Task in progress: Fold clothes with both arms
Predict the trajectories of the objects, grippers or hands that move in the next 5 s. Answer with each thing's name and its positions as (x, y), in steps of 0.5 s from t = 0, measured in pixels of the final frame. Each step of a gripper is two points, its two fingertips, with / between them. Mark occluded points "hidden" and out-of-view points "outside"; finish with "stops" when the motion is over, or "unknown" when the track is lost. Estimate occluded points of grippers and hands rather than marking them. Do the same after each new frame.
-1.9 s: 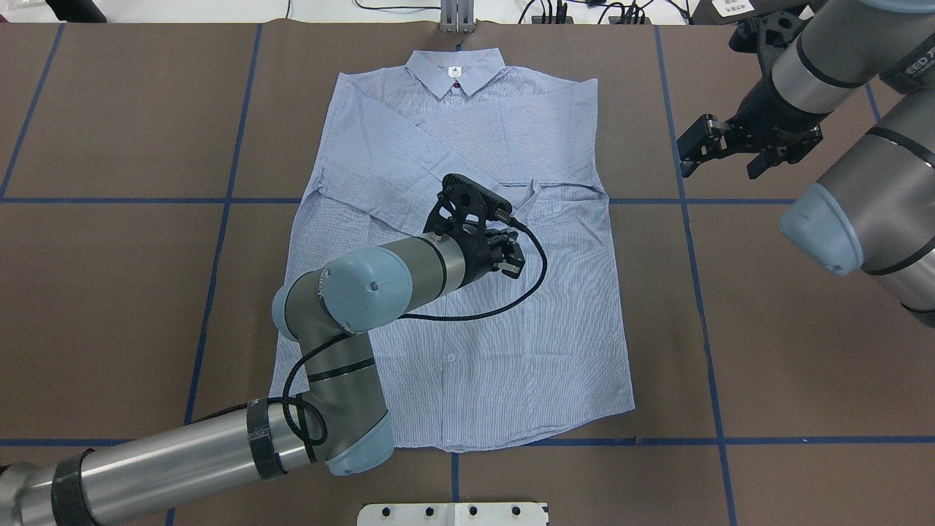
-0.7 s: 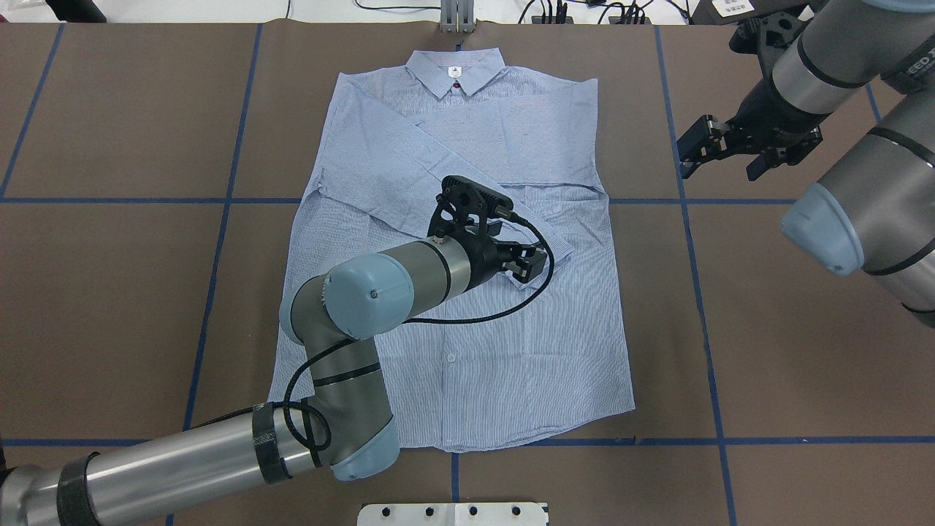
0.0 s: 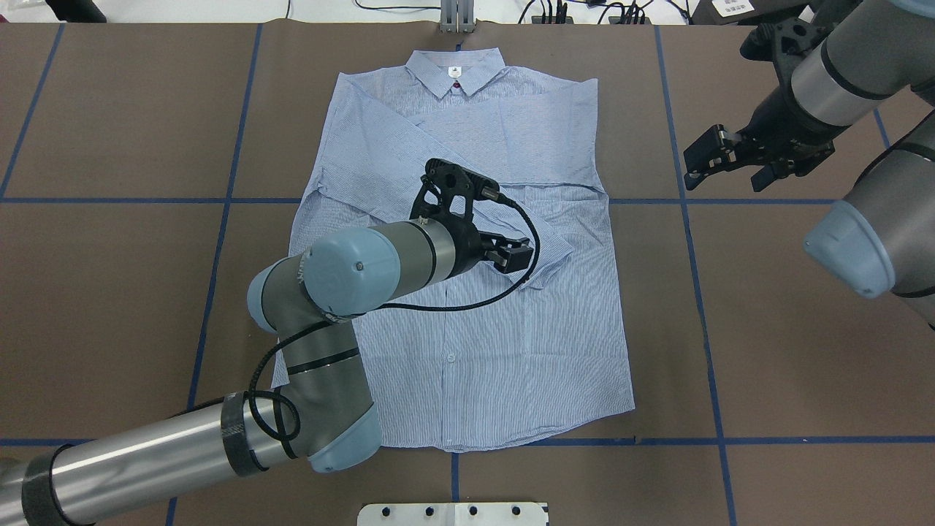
robot's left gripper: (471, 220)/(521, 243) (380, 201)/(431, 221) (271, 215)/(325, 231) (218, 236)/(273, 251) (210, 239)/(265, 254) (214, 238)/(269, 253) (228, 235)/(284, 248) stops
robot's right gripper: (688, 186)/(750, 187) (672, 217)/(730, 218) (648, 254)/(704, 256) (616, 291)/(673, 292) (591, 329)/(648, 328) (592, 350)/(648, 346) (596, 374)/(652, 370) (597, 392)/(648, 387) (601, 401)/(648, 396) (606, 405)/(645, 400) (619, 406)/(628, 405)

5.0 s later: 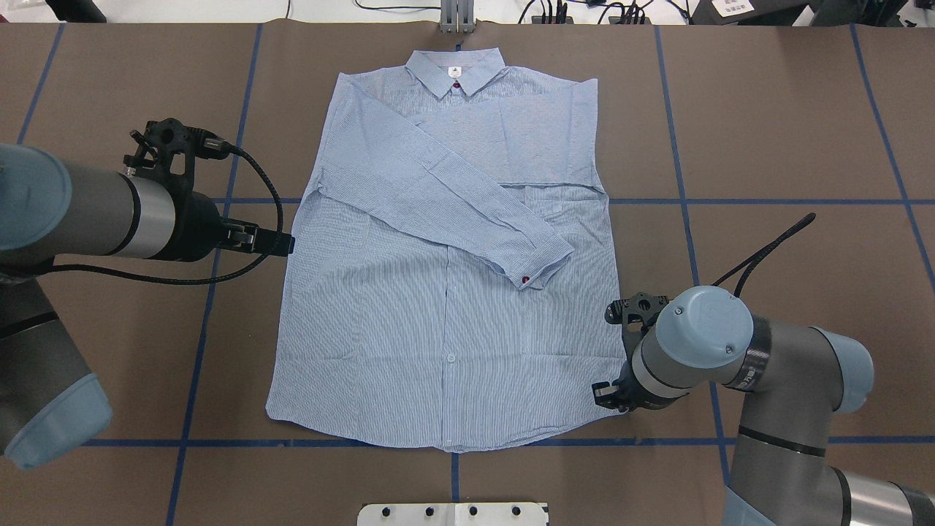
robot's left gripper: (235, 232)/(290, 244) (235, 232)/(290, 245) (237, 272)/(294, 276) (238, 351)/(294, 350) (244, 375)/(290, 373) (257, 391)/(289, 390) (262, 403)/(290, 402) (263, 404)/(286, 403) stops
robot's right gripper: (619, 406)/(628, 405) (622, 405)/(624, 405) (616, 407)/(617, 407) (613, 396)/(615, 396) (610, 390)/(611, 390) (609, 387)/(611, 387) (609, 385)/(611, 385) (612, 383)/(613, 383) stops

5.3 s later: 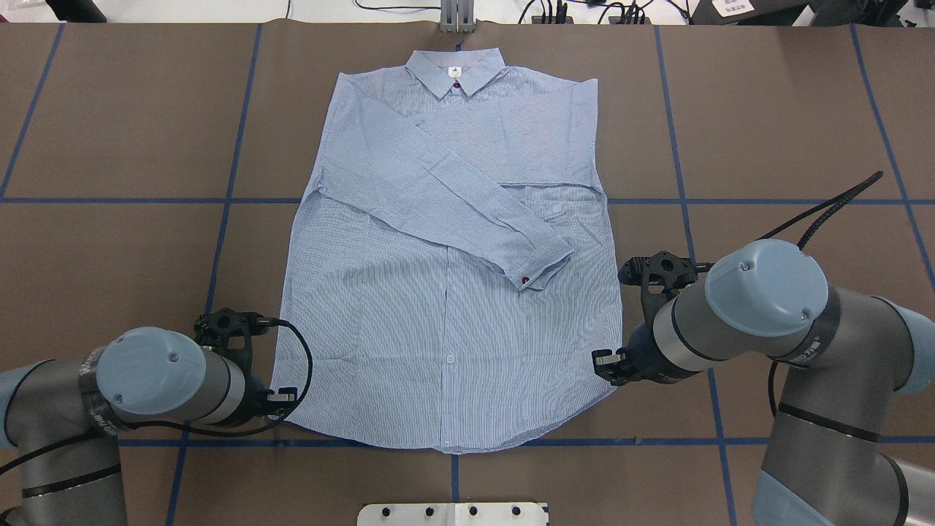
light blue striped shirt: (454, 259) (454, 259) (454, 259) (454, 259) (449, 274) (442, 291) (437, 305) (437, 306) (437, 279) (437, 243) (438, 228)
robot's left gripper: (263, 408)/(280, 407) (263, 408)/(280, 408) (265, 408)/(278, 408) (271, 412)/(276, 412) (267, 416)/(268, 416) (252, 449)/(253, 449) (268, 496)/(269, 496) (279, 473)/(280, 473) (264, 397)/(265, 397) (238, 337)/(239, 337) (235, 297)/(236, 297)
robot's right gripper: (613, 379)/(615, 378) (614, 379)/(615, 379) (613, 378)/(615, 378) (613, 378)/(615, 378) (616, 375)/(617, 375) (626, 386)/(628, 386) (637, 416)/(639, 416) (629, 391)/(631, 391) (617, 329)/(619, 329) (608, 261)/(610, 261) (617, 207)/(619, 208)

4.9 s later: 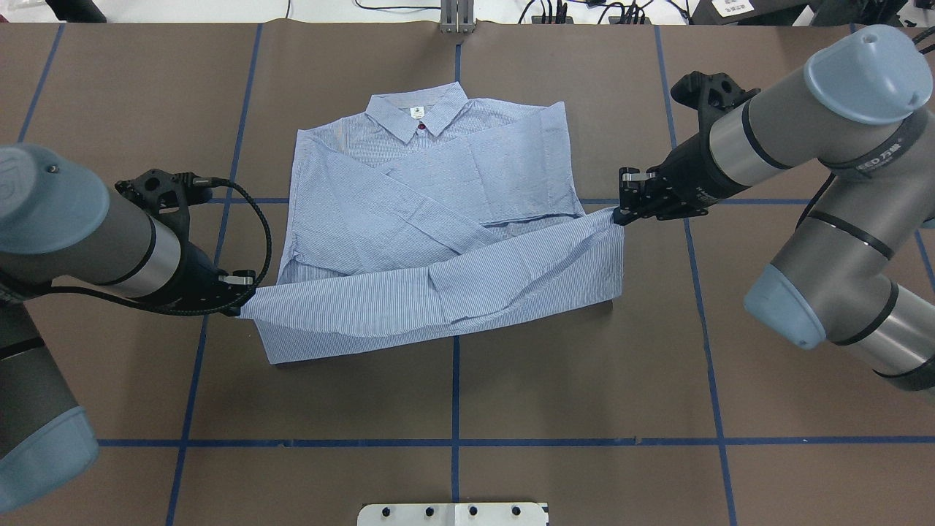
light blue striped shirt: (438, 229) (437, 222) (435, 212) (433, 204) (433, 196) (432, 192) stops
robot's left gripper: (235, 308)/(236, 308) (231, 265)/(232, 264) (233, 222)/(234, 222) (235, 174)/(235, 174) (243, 151)/(244, 151) (251, 143)/(252, 143) (243, 138)/(244, 138) (242, 139)/(243, 139) (243, 138)/(244, 138) (251, 133)/(252, 133) (251, 134)/(252, 133)
robot's right gripper: (616, 218)/(618, 219) (610, 179)/(612, 180) (601, 140)/(603, 141) (583, 103)/(584, 103) (577, 90)/(579, 90) (574, 83)/(576, 83) (574, 83)/(575, 83) (578, 87)/(579, 87) (573, 85)/(574, 86) (564, 79)/(565, 79) (558, 91)/(559, 92)

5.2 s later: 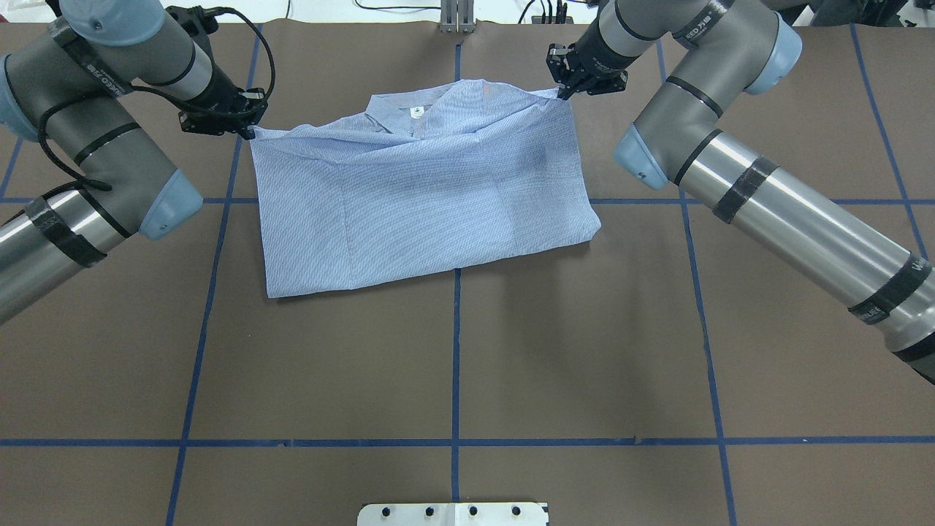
light blue striped shirt: (430, 188) (431, 190) (430, 189) (430, 189) (430, 188) (430, 188) (430, 188) (429, 188) (430, 190) (480, 222) (546, 271)
robot's left gripper: (249, 135)/(250, 135) (250, 135)/(252, 135) (231, 131)/(271, 120) (218, 119)/(271, 102) (220, 115)/(273, 98) (219, 115)/(273, 99) (219, 115)/(273, 98) (219, 115)/(273, 98) (220, 113)/(273, 96) stops
robot's right gripper: (562, 95)/(563, 95) (571, 101)/(572, 102) (557, 95)/(589, 106) (558, 117)/(605, 132) (571, 175)/(619, 188) (557, 222)/(607, 231) (560, 229)/(609, 237) (569, 233)/(605, 239) (589, 237)/(590, 238) (636, 267)/(637, 267) (715, 359)/(717, 359)

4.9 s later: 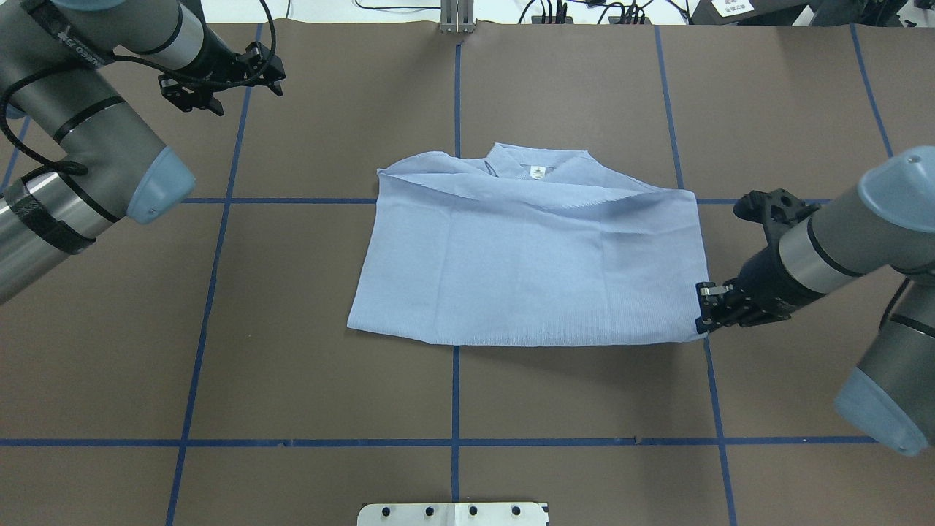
light blue striped shirt: (533, 254) (582, 318) (597, 351) (598, 351) (599, 351) (599, 351) (599, 351) (599, 351) (597, 349) (592, 343) (586, 338)
robot's left gripper: (224, 110)/(277, 92) (227, 111)/(281, 93) (233, 119)/(287, 102) (286, 206)/(338, 188) (352, 316)/(404, 292) (375, 355)/(424, 332) (377, 354)/(421, 333) (384, 352)/(424, 332) (392, 349)/(420, 335) (408, 343)/(409, 342) (396, 302)/(397, 301)
robot's right gripper: (699, 329)/(700, 330) (735, 443)/(736, 443) (738, 491)/(742, 492) (698, 428)/(742, 437) (671, 333)/(728, 347) (663, 312)/(720, 327) (662, 309)/(718, 324) (663, 308)/(719, 323) (664, 306)/(720, 321) (667, 303)/(723, 319) (669, 287)/(725, 304)

